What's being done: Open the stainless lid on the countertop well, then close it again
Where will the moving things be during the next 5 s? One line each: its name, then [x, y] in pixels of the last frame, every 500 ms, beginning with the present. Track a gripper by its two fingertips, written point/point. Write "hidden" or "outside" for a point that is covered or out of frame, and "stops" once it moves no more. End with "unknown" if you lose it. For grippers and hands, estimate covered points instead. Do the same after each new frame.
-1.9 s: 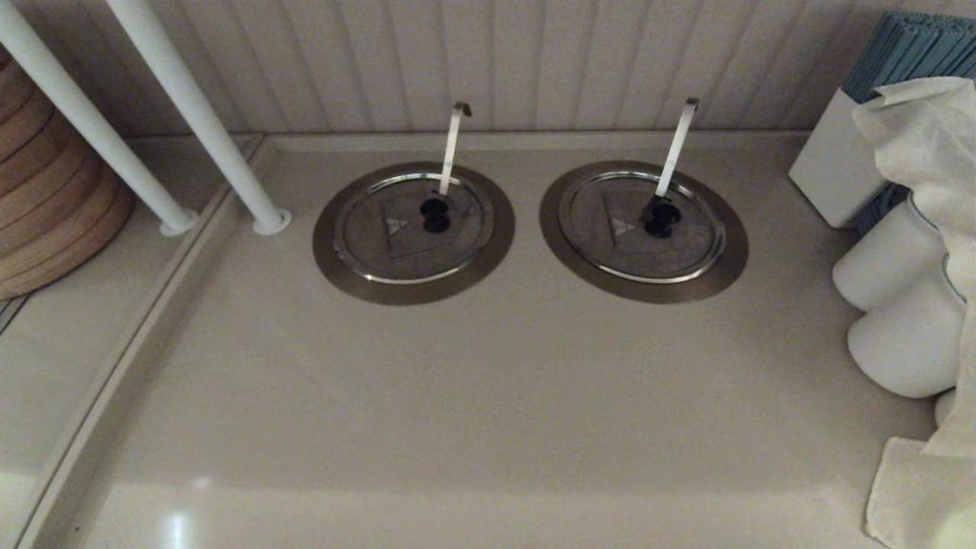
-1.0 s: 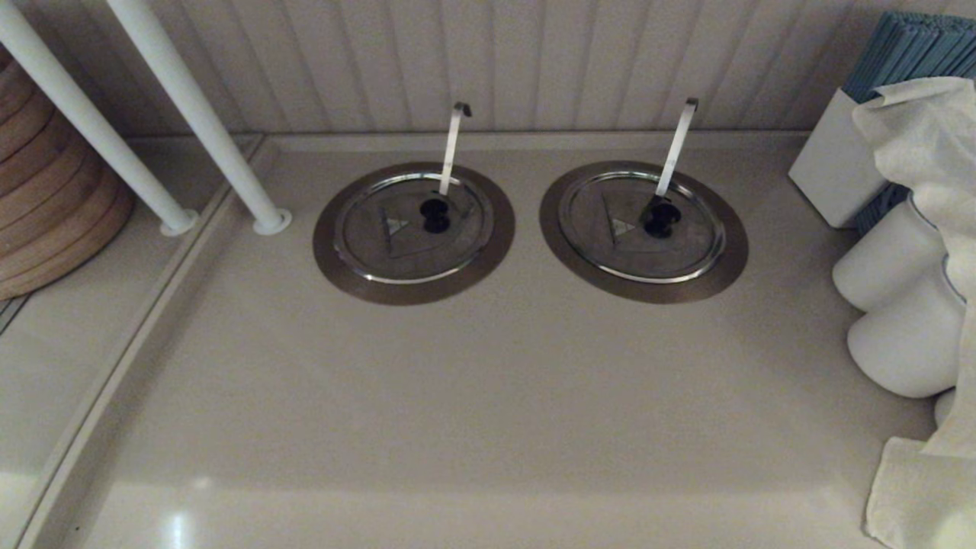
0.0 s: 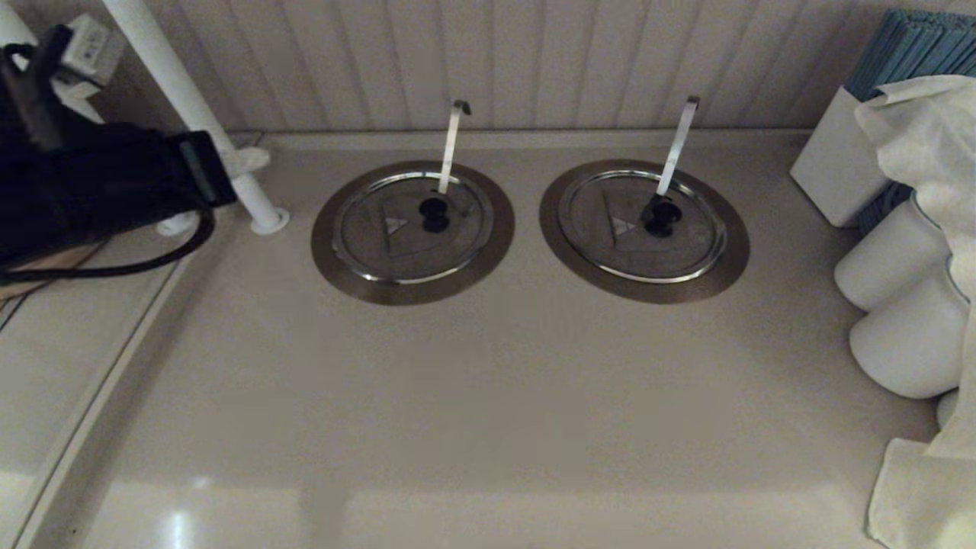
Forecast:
robot's left gripper: [264, 168]/[267, 167] [379, 194]/[381, 194] [396, 223]/[421, 221] [399, 232]/[441, 232] [412, 234]/[460, 234] [400, 218]/[451, 215] [400, 218]/[452, 216] [414, 224]/[470, 226] [416, 223]/[473, 229] [397, 215]/[456, 221] [396, 217]/[456, 223]

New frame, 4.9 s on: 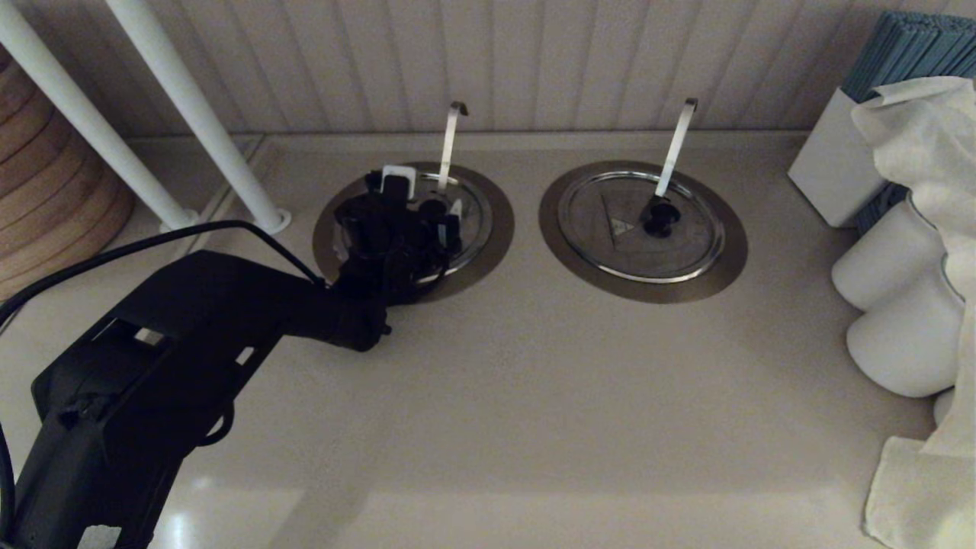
hinged stainless lid with black knob: [418, 223] [418, 222] [416, 219] [415, 215] [409, 211] [403, 205] [397, 199] stops
robot's left gripper: [397, 216]/[456, 223] [392, 214]/[452, 221] [385, 201]/[447, 207] [378, 186]/[442, 190] [369, 172]/[436, 176] [344, 160]/[412, 162] [320, 151]/[390, 152] [327, 155]/[397, 156] [344, 161]/[413, 164] [339, 159]/[409, 161] [332, 154]/[403, 155]

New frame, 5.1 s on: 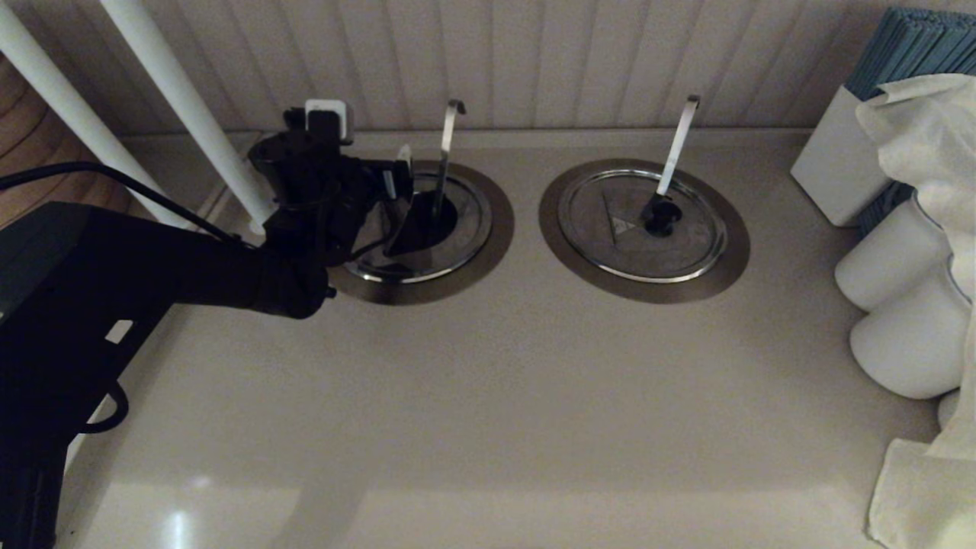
hinged stainless lid with black knob: [395, 201] [396, 203] [418, 223] [418, 223] [418, 223] [418, 223] [418, 223] [413, 216] [405, 208] [397, 203] [390, 200]
robot's left gripper: [330, 153]/[402, 154] [309, 144]/[382, 144] [307, 141]/[380, 140] [366, 177]/[434, 181] [386, 203]/[450, 207] [399, 209]/[463, 215] [387, 203]/[451, 212] [369, 186]/[436, 192] [346, 168]/[414, 172] [328, 159]/[398, 160] [312, 154]/[382, 155]

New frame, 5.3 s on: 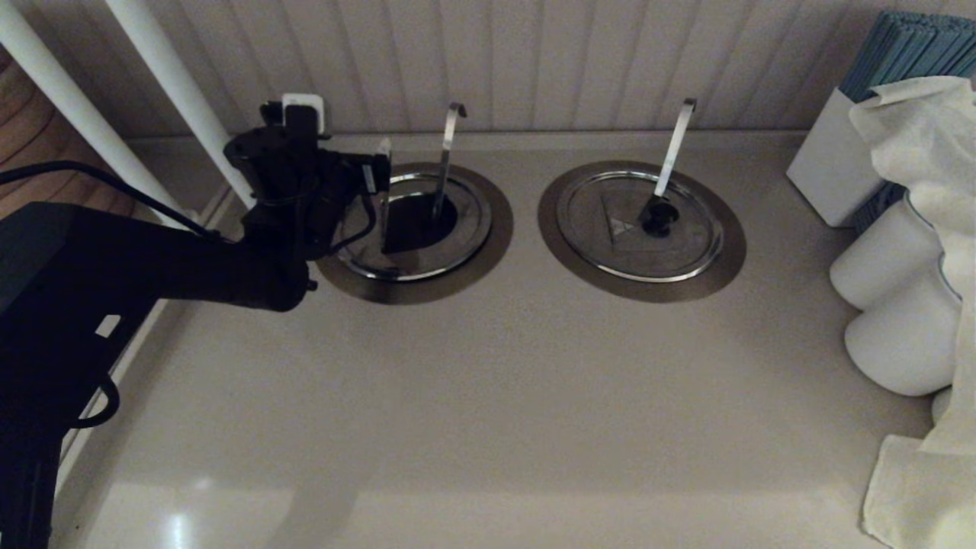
hinged stainless lid with black knob: [384, 198] [376, 198] [365, 198] [356, 198] [352, 200] [351, 202] [349, 207] stops
robot's left gripper: [304, 152]/[375, 154] [291, 148]/[363, 149] [278, 144]/[351, 144] [246, 138]/[320, 136] [228, 134]/[299, 131] [238, 137]/[307, 132] [252, 161]/[303, 128] [274, 152]/[327, 121] [358, 152]/[424, 149] [394, 173]/[457, 171] [422, 167]/[485, 169]

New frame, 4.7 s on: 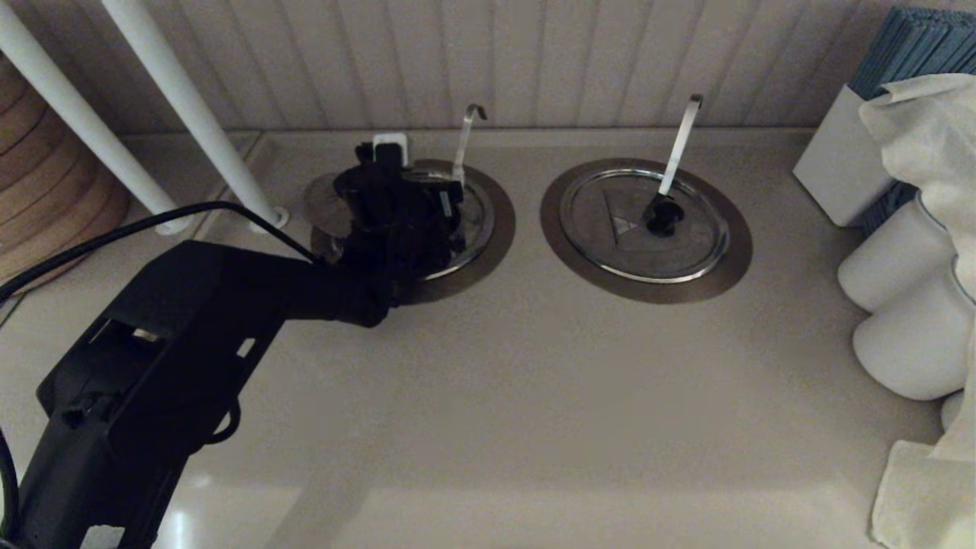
metal ladle with hooked handle: [459, 160] [459, 160] [459, 160] [459, 160] [456, 156] [447, 140] [435, 142] [426, 149] [419, 152] [415, 155] [433, 167]
robot's left gripper: [404, 173]/[467, 171] [437, 176]/[500, 181] [435, 189]/[495, 195] [434, 187]/[481, 192] [455, 181]/[458, 181] [452, 159]/[455, 160] [449, 168]/[451, 168] [434, 172]/[436, 172] [407, 167]/[409, 168] [423, 187]/[426, 187] [448, 203]/[450, 203]

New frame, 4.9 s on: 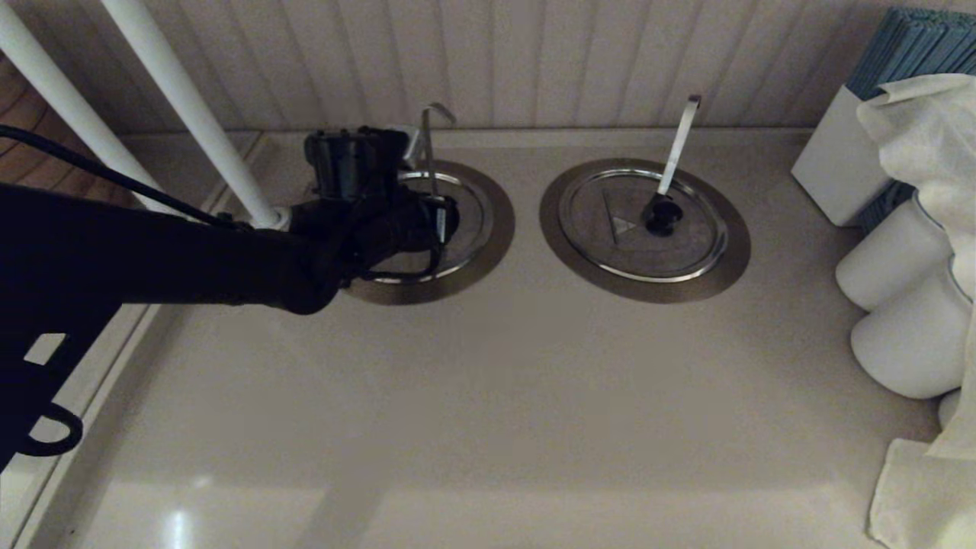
metal ladle with hooked handle: [432, 169] [446, 152] [413, 149] [397, 154] [404, 162] [429, 158] [430, 152] [428, 148] [438, 151] [442, 152] [447, 153]
robot's left gripper: [442, 202]/[445, 202] [461, 186]/[463, 186] [424, 178]/[427, 179] [413, 188]/[415, 189] [415, 195]/[417, 196] [445, 191]/[447, 191] [446, 179]/[448, 180] [437, 182]/[440, 183] [449, 193]/[452, 193] [453, 196]/[455, 196] [436, 190]/[463, 192]

